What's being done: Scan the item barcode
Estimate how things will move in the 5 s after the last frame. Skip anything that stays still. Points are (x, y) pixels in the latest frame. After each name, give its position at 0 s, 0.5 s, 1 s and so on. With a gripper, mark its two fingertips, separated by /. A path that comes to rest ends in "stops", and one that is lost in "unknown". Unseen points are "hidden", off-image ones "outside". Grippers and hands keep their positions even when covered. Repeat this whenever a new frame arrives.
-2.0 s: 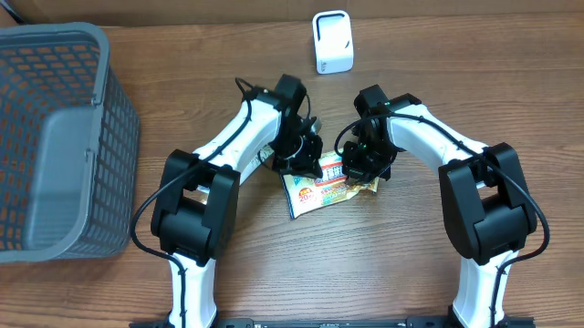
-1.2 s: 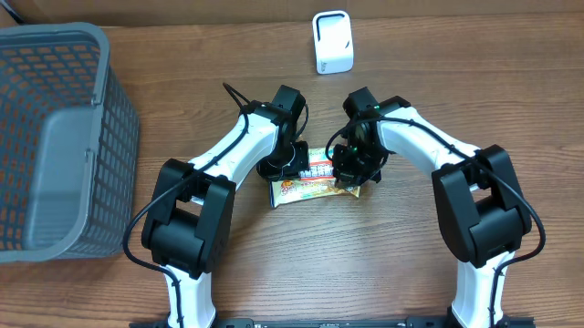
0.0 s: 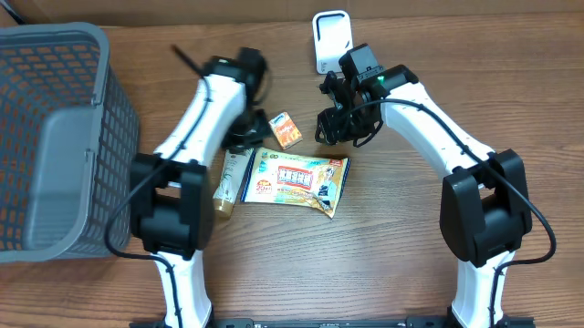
yellow wet wipes pack: (296, 182) (295, 182) (293, 183) (311, 181) (353, 176) (365, 176) (365, 176) (366, 176) (354, 146) (334, 102) (320, 56)
robot's left gripper: (244, 154)/(251, 151) (222, 160)/(245, 150) (222, 160)/(245, 150) (222, 160)/(245, 150) (222, 160)/(245, 149) (221, 160)/(246, 149) (221, 159)/(246, 148) (221, 159)/(247, 148) (221, 159)/(247, 148) (215, 162)/(253, 146) (214, 163)/(253, 146)
robot's right gripper: (318, 141)/(334, 137) (320, 171)/(341, 162) (327, 178)/(335, 174) (346, 170)/(346, 170) (400, 175)/(400, 175) (395, 162)/(428, 168) (342, 180)/(380, 164) (351, 186)/(387, 168) (369, 176)/(378, 172) (361, 153)/(361, 153) (326, 51)/(326, 51)

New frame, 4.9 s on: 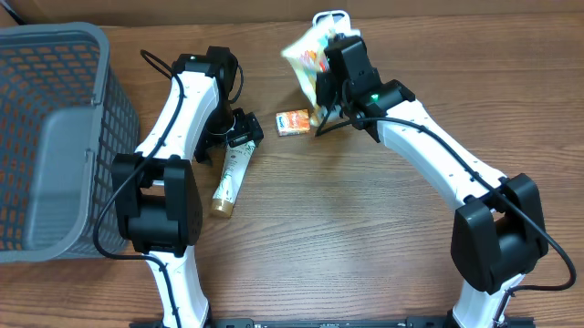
yellow wet wipes pack: (319, 69) (321, 20) (352, 16) (417, 16) hidden hidden hidden hidden hidden hidden hidden
robot's left gripper: (214, 163)/(253, 146) (216, 155)/(255, 138) (218, 149)/(255, 132) (218, 149)/(256, 131) (218, 149)/(256, 131) (218, 149)/(256, 131) (218, 149)/(256, 131) (218, 149)/(256, 131) (218, 149)/(256, 131) (218, 149)/(256, 131) (226, 143)/(262, 125)
robot's right gripper: (329, 73)/(329, 73) (329, 22)/(329, 22) (354, 21)/(354, 21) (379, 30)/(379, 30) (581, 70)/(581, 71) outside outside outside outside (458, 57)/(483, 87) (356, 74)/(379, 83)

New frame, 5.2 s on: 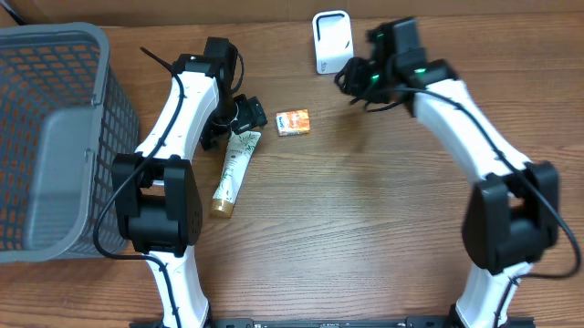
small orange packet: (293, 122) (293, 123) (300, 142) (302, 149) (302, 152) (302, 155) (302, 155) (302, 156) (309, 146) (326, 122) (336, 97)
robot's right gripper: (332, 84)/(344, 88) (295, 121)/(305, 122) (312, 150)/(312, 150) (311, 124)/(332, 119) (306, 144)/(318, 136) (313, 158)/(316, 156) (304, 150)/(316, 145) (306, 156)/(317, 152) (309, 156)/(309, 156) (335, 124)/(335, 124) (347, 100)/(347, 100)

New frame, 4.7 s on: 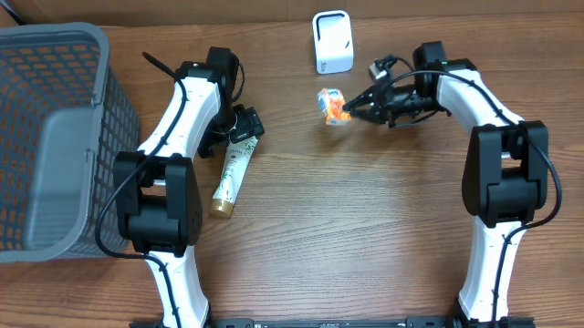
small orange packet: (334, 107) (338, 91) (350, 75) hidden hidden hidden hidden hidden hidden (578, 138) (574, 150)
robot's right gripper: (344, 110)/(344, 110) (348, 96)/(348, 96) (359, 80)/(359, 80) (362, 86)/(362, 86) (352, 46)/(352, 46) (354, 9)/(354, 9) (343, 22)/(343, 22) (397, 7)/(397, 7) (567, 92)/(567, 92) outside (580, 116)/outside

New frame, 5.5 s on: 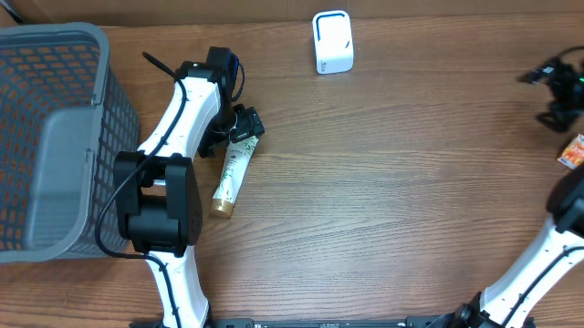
white tube with gold cap: (235, 173) (235, 173) (235, 173) (265, 181) (304, 190) (328, 196) stops
robot's left gripper: (216, 154)/(254, 138) (216, 154)/(254, 138) (225, 155)/(262, 137) (217, 172)/(242, 169) (275, 188)/(287, 186) (306, 162)/(344, 160) (223, 130)/(260, 107) (205, 130)/(244, 109) stops
robot's right gripper: (513, 79)/(532, 114) (404, 78)/(432, 103) (341, 92)/(373, 108) (343, 99)/(378, 113) (345, 102)/(380, 115) (361, 122)/(399, 136) (360, 128)/(397, 137) (336, 169)/(382, 174) (317, 192)/(355, 202) (314, 200)/(344, 208) (310, 210)/(339, 217)

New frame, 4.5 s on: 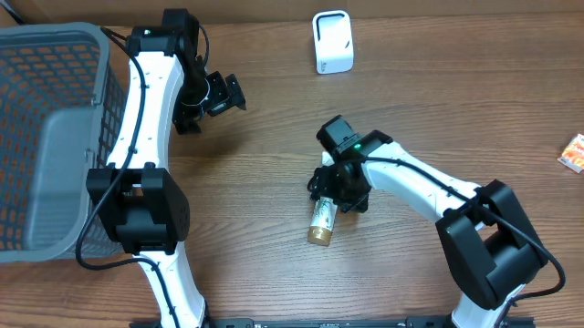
white tube with gold cap: (329, 197) (329, 197) (338, 195) (348, 194) (364, 194) (368, 195) (378, 194) (369, 118) (358, 68) (346, 59) (333, 49)
robot's right gripper: (314, 200)/(344, 208) (310, 210)/(339, 217) (317, 212)/(330, 216) (356, 181)/(364, 182) (355, 189)/(371, 192) (361, 206)/(380, 211) (375, 204)/(383, 206) (374, 143)/(380, 144) (341, 58)/(347, 59) (345, 37)/(349, 39) (325, 56)/(329, 57)

